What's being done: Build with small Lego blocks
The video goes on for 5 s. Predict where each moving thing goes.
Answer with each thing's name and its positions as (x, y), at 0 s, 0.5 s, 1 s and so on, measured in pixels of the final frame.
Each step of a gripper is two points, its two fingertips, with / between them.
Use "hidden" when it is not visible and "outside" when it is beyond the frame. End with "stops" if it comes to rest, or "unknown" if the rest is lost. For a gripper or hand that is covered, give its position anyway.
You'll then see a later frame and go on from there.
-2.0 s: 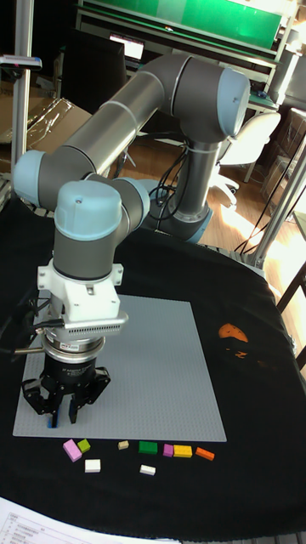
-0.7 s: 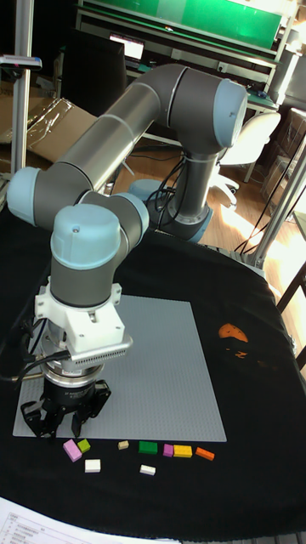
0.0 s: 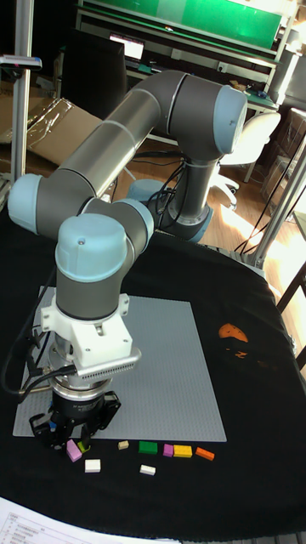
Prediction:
light pink brick: (72, 450) (72, 450) (72, 450) (72, 450) (73, 451) (74, 451) (75, 451) (76, 442) (77, 433) (76, 424) (75, 418)
lime green brick: (84, 446) (84, 446) (84, 446) (84, 446) (86, 448) (88, 451) stops
black two-finger gripper: (64, 452)/(85, 446) (64, 448)/(84, 441) (60, 446)/(81, 439) (55, 446)/(76, 440) (60, 450)/(77, 445) (67, 454)/(80, 450) (68, 454)/(82, 450) (69, 446)/(83, 442) (70, 437)/(84, 435) (68, 429)/(82, 427) (68, 424)/(82, 423)

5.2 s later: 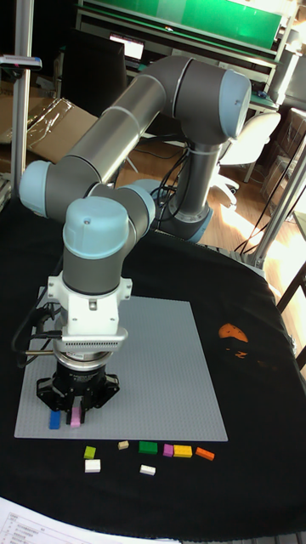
light pink brick: (76, 417) (74, 417) (73, 418) (72, 420) (72, 422) (70, 425) (68, 427) (69, 429) (70, 428) (70, 427) (70, 426)
long blue brick: (55, 415) (54, 416) (54, 417) (54, 420) (54, 422) (52, 424) (50, 425) (50, 425) (51, 425) (51, 423) (51, 422)
gray baseplate: (118, 370) (117, 371) (117, 372) (117, 373) (116, 374) (115, 375) (114, 376) (114, 377) (115, 377) stops
dark green brick: (148, 447) (148, 447) (148, 448) (148, 449) (148, 449) (148, 451) (148, 453) stops
black two-finger gripper: (68, 422)/(83, 422) (66, 422)/(81, 422) (65, 423)/(79, 423) (65, 425)/(79, 425) (65, 427)/(79, 427) (63, 429)/(77, 429) (60, 432)/(75, 432) (61, 434)/(76, 435) (63, 433)/(77, 434) (60, 430)/(81, 430) (56, 427)/(85, 427)

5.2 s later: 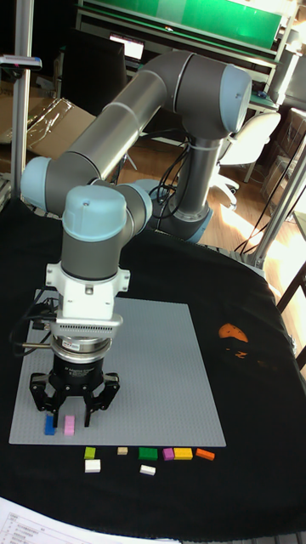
lime green brick: (90, 453) (90, 453) (90, 453) (90, 453) (90, 453) (90, 453) (92, 454) (92, 454) (92, 453) (93, 448) (90, 437)
black two-finger gripper: (55, 425)/(87, 425) (63, 432)/(88, 432) (71, 439)/(88, 439) (78, 445)/(90, 446) (79, 450)/(95, 451) (80, 453)/(98, 454) (83, 456)/(99, 457) (84, 457)/(99, 458) (84, 457)/(99, 458) (86, 452)/(100, 453) (83, 440)/(97, 440)

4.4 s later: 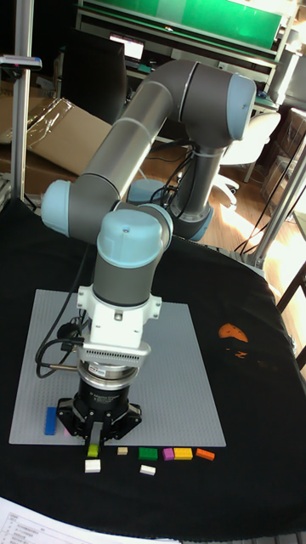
light pink brick: (69, 425) (69, 425) (69, 425) (70, 424) (71, 422) (71, 422) (71, 422) (71, 422) (71, 422) stops
lime green brick: (93, 450) (91, 439) (88, 427) (88, 424) (87, 421) (89, 420) (90, 423) (91, 425) (91, 425) (90, 423) (90, 422)
long blue brick: (51, 421) (51, 421) (51, 421) (52, 419) (53, 418) (53, 418) (53, 418) (53, 418) (53, 417) stops
black two-finger gripper: (86, 454)/(100, 455) (83, 442)/(98, 443) (81, 430)/(95, 431) (80, 427)/(95, 427) (80, 424)/(94, 424) (82, 423)/(96, 423) (83, 425)/(97, 426) (83, 428)/(97, 428) (83, 428)/(97, 428) (83, 426)/(97, 426) (83, 425)/(97, 425)

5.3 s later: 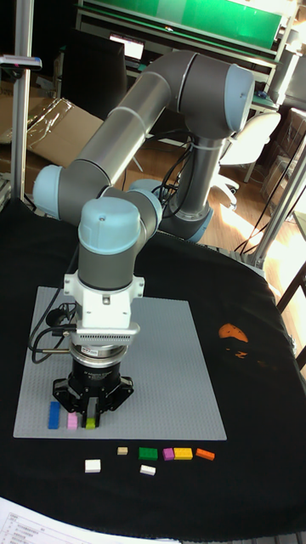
lime green brick: (90, 423) (93, 423) (96, 422) (97, 422) (92, 424) (88, 424) (86, 422) (86, 422) (86, 423) (86, 423) (86, 421)
black two-finger gripper: (84, 426)/(98, 425) (81, 426)/(100, 425) (78, 425)/(103, 425) (76, 425)/(104, 425) (80, 427)/(99, 427) (81, 426)/(95, 427) (79, 424)/(94, 424) (79, 424)/(93, 425) (79, 426)/(94, 426) (79, 425)/(94, 425) (79, 423)/(93, 424)

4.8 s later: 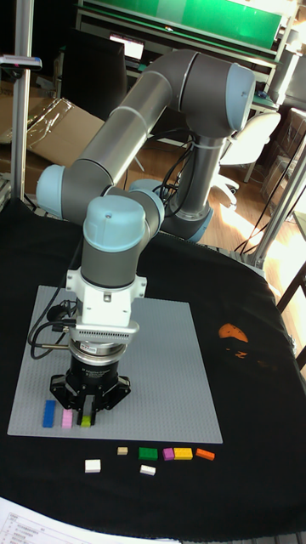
light pink brick: (67, 418) (67, 418) (67, 418) (67, 418) (67, 419) (67, 419) (63, 419) (63, 419) (64, 420) (62, 420) (49, 419)
lime green brick: (86, 421) (86, 421) (86, 422) (86, 423) (86, 424) (86, 424) (82, 424) (82, 424) (83, 424) (87, 424) (101, 422)
long blue brick: (49, 413) (49, 413) (49, 414) (49, 414) (49, 414) (49, 414) (46, 414) (45, 414) (46, 415) (44, 415) (32, 413)
gray baseplate: (114, 370) (114, 370) (114, 370) (114, 370) (114, 370) (114, 370) (113, 371) (112, 371) (112, 372) (111, 372) (107, 374)
black two-finger gripper: (79, 423)/(93, 424) (79, 423)/(93, 424) (79, 424)/(93, 424) (79, 425)/(93, 426) (78, 427)/(93, 427) (78, 427)/(93, 427) (75, 426)/(89, 427) (75, 427)/(89, 427) (76, 427)/(90, 427) (73, 427)/(94, 427) (56, 427)/(108, 423)

